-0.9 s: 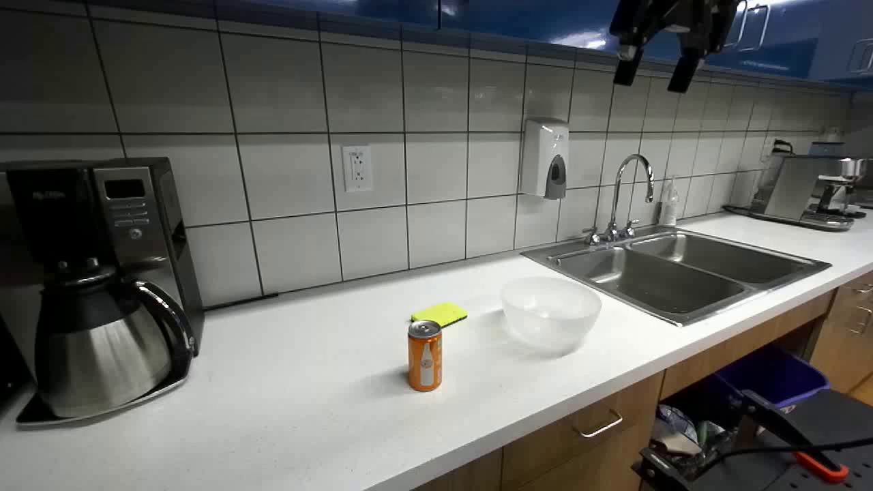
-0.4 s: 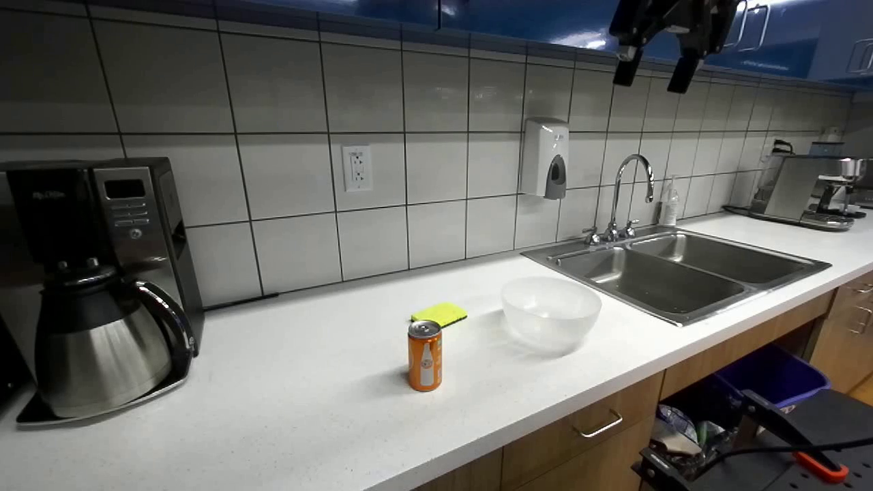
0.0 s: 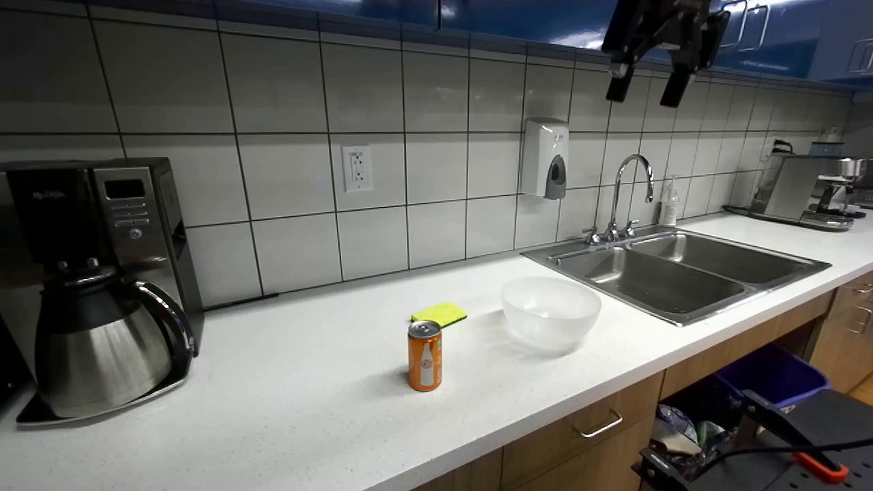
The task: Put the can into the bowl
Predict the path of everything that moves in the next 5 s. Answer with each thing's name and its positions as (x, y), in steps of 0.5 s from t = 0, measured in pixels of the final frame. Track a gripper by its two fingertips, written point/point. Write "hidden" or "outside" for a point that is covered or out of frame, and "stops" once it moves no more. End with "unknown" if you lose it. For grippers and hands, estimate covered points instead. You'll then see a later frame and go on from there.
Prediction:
gripper: (664, 106)/(617, 103) (626, 168)/(581, 172) (590, 211)/(546, 219) (551, 234)/(505, 242) (512, 254)/(463, 264) (482, 288)/(432, 300) (463, 311)/(414, 324) (449, 321)/(401, 336) (452, 332)/(404, 347) (455, 333)/(408, 348) (449, 338)/(413, 350)

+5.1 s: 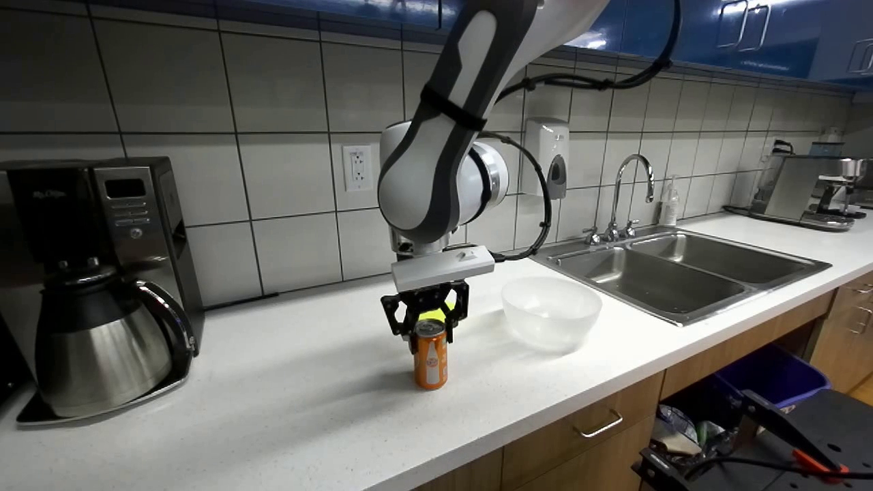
orange soda can: (430, 355) (434, 337) (478, 289) (525, 242) (569, 234) (568, 251) (556, 277) (540, 305) stops
gripper: (446, 340)/(415, 350) (450, 325)/(418, 333) (484, 267)/(450, 271) (544, 230)/(510, 232) (590, 220)/(557, 223) (592, 241)/(561, 244) (566, 267)/(538, 270) (553, 296)/(526, 300) (555, 289)/(516, 295) (568, 254)/(525, 259) (609, 252)/(560, 259)

